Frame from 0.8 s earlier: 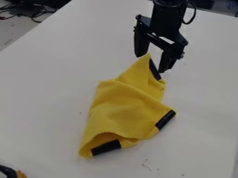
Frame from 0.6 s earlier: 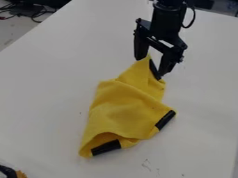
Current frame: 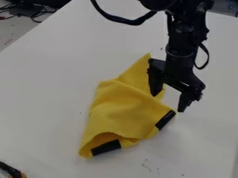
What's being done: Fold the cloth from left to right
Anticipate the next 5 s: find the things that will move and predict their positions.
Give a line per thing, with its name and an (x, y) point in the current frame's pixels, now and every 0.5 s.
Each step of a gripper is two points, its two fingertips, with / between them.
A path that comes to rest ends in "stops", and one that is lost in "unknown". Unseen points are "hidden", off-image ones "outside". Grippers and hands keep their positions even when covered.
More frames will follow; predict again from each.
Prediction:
yellow cloth with black tape: (127, 108) (127, 108) (127, 108) (127, 108) (127, 108) (128, 108) (128, 108) (124, 109) (120, 109) (111, 111) (102, 112)
black robot gripper: (155, 95)/(181, 111) (168, 119)/(198, 136) (164, 122)/(192, 137) (159, 126)/(186, 138) (156, 126)/(182, 138) (160, 124)/(174, 130) (163, 125)/(168, 127) (139, 120)/(144, 121) (99, 109)/(103, 110) (67, 114)/(71, 114) (35, 119)/(39, 119)

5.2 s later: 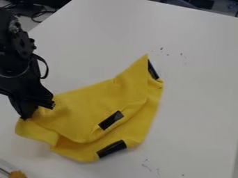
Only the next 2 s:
black robot gripper: (23, 119)/(27, 119) (22, 126)/(30, 126) (16, 125)/(34, 128) (8, 122)/(23, 128) (0, 120)/(12, 128)

